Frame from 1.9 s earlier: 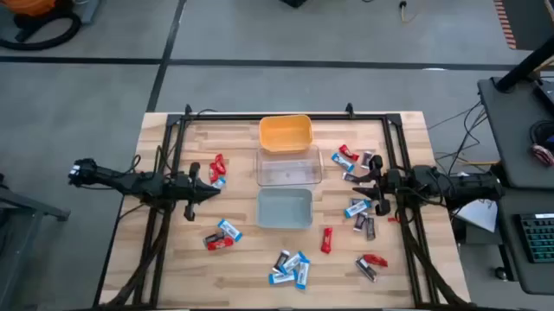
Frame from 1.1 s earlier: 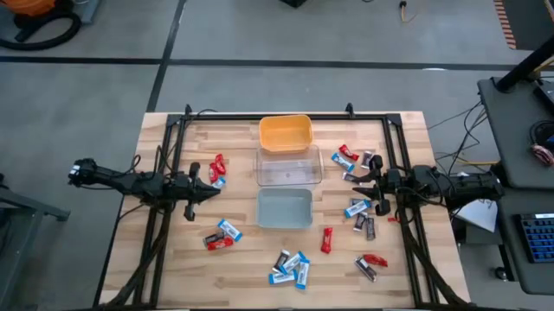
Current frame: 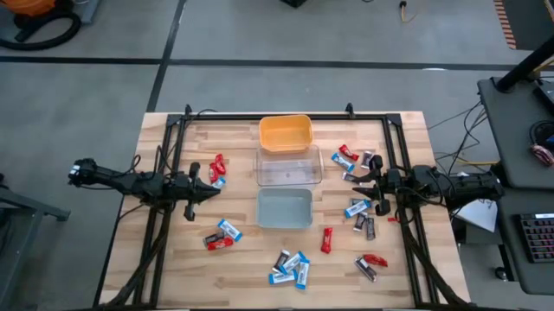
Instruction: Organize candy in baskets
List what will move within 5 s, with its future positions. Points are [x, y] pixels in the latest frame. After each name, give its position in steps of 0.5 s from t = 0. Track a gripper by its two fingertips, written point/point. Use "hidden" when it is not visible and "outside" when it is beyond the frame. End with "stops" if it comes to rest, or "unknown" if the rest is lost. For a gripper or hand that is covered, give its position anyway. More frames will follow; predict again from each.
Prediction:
robot's left gripper: [220, 191]/[220, 192] [217, 187]/[217, 187] [208, 177]/[208, 177] [209, 177]/[209, 177] [213, 179]/[213, 179] stops
robot's right gripper: [350, 189]/[349, 183] [350, 189]/[349, 183] [350, 178]/[350, 173] [352, 163]/[354, 161] [349, 172]/[350, 170] [356, 192]/[360, 189] [354, 217]/[353, 212] [337, 225]/[335, 215] [334, 233]/[332, 225] [331, 233]/[329, 229] [331, 232]/[331, 232]

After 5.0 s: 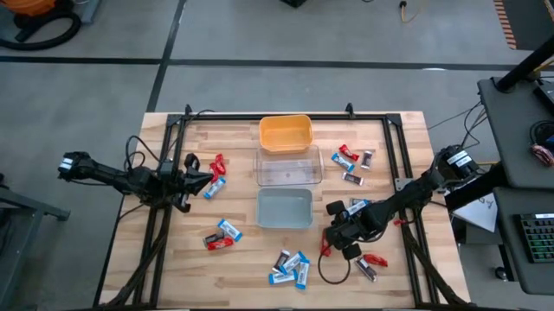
red wrapped candy bar: [326, 243] [326, 244] [326, 244] [322, 244] [319, 244] [315, 243] [309, 213] [302, 164] [293, 156] [294, 163] [301, 172]
robot's left gripper: [214, 177]/[214, 177] [214, 177]/[214, 177] [216, 175]/[216, 176] [216, 175]/[216, 175] [216, 175]/[216, 175] [216, 175]/[216, 175] [219, 179]/[219, 179] [230, 186]/[230, 186] [228, 195]/[228, 195] [226, 203]/[226, 203] [213, 198]/[215, 199]
robot's right gripper: [331, 232]/[331, 232] [335, 230]/[334, 229] [333, 240]/[326, 231] [332, 241]/[326, 234] [328, 239]/[328, 239] [327, 239]/[327, 239] [314, 196]/[314, 196] [310, 159]/[310, 159] [301, 158]/[301, 158] [299, 162]/[301, 154] [299, 164]/[301, 155]

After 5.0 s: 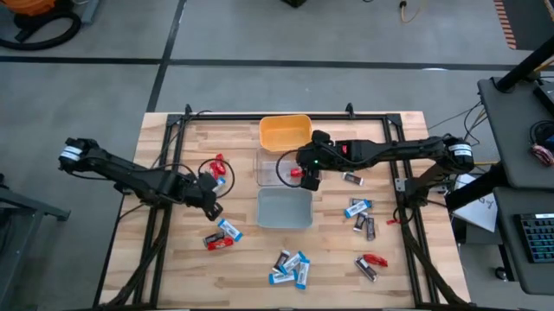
blue and white candy bar: [214, 187] [214, 187] hidden hidden hidden [235, 188] [262, 199] [279, 206] [280, 207] [280, 207] [280, 215]
robot's left gripper: [213, 198]/[215, 199] [211, 187]/[216, 192] [209, 186]/[214, 190] [212, 188]/[214, 190] [215, 190]/[215, 190] [234, 187]/[234, 187] [268, 199]/[268, 199] [277, 207]/[277, 207] [277, 209]/[277, 209] stops
robot's right gripper: [299, 164]/[301, 155] [299, 167]/[301, 158] [299, 167]/[301, 158] [299, 167]/[301, 158] [300, 170]/[302, 161] [306, 180]/[308, 170] [319, 207]/[320, 197] [330, 217]/[332, 208] stops

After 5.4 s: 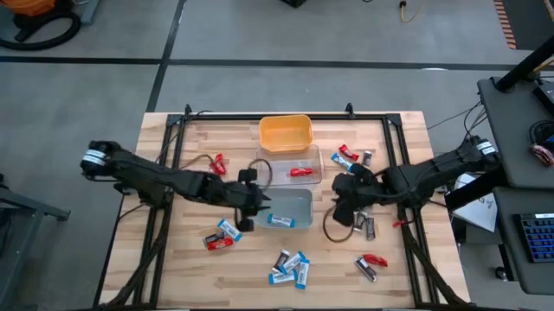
brown and silver candy bar: hidden hidden hidden [352, 179] [352, 179] [352, 179] [351, 177] [345, 167] [334, 152] [306, 128] [299, 123]
robot's left gripper: [270, 200]/[270, 205] [252, 181]/[252, 184] [241, 166]/[242, 170] [237, 163]/[238, 166] stops
robot's right gripper: [333, 197]/[337, 188] [344, 166]/[349, 158] [352, 158]/[358, 152] [357, 181]/[362, 175] [353, 178]/[358, 172] [352, 180]/[357, 174] [355, 182]/[357, 178] [356, 177]/[356, 177] [333, 153]/[333, 152] [304, 124]/[304, 123] [298, 123]/[298, 123]

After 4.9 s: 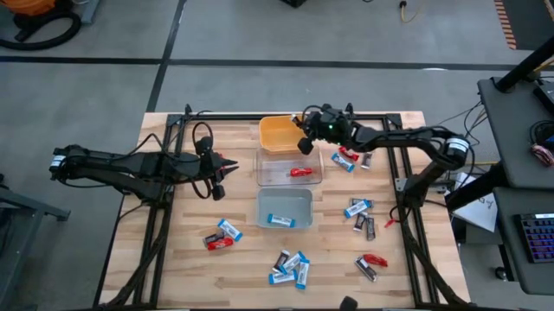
brown and silver candy bar: [299, 123] [298, 122] [296, 127] [294, 136] [293, 143] stops
red wrapped candy bar: hidden hidden hidden hidden [214, 172] hidden hidden hidden hidden hidden [250, 149]
robot's left gripper: [237, 163]/[238, 165] [238, 162]/[239, 164] [241, 160]/[242, 163] [230, 174]/[231, 175] [218, 171]/[220, 171] [216, 171]/[219, 172] [209, 174]/[219, 176] [210, 177]/[217, 179] [212, 178]/[214, 178] [213, 174]/[215, 174] [238, 157]/[239, 159]
robot's right gripper: [298, 123]/[298, 122] [298, 123]/[298, 123] [296, 126]/[299, 122] [301, 125]/[306, 117] [311, 122]/[315, 115] stops

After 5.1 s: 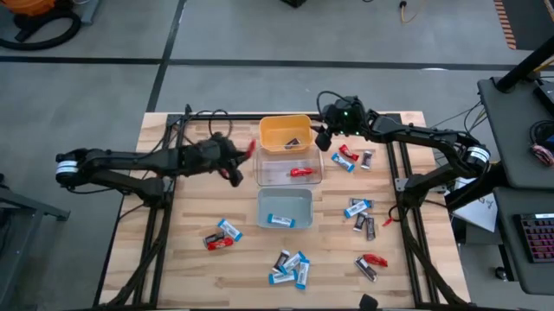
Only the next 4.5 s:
red wrapped candy bar: [250, 149] [274, 144] [282, 155] [286, 171] stops
robot's left gripper: [250, 154]/[251, 156] [273, 149]/[273, 151] [277, 155]/[278, 159] [273, 156]/[274, 160] [259, 167]/[260, 172] [251, 187]/[252, 193] stops
robot's right gripper: [311, 126]/[315, 120] [313, 129]/[317, 123] [313, 129]/[317, 122] [316, 130]/[320, 124] [317, 159]/[320, 154] [343, 198]/[346, 194] [359, 215]/[358, 205] [358, 215]/[357, 205] [354, 210]/[354, 203] [351, 205]/[351, 205]

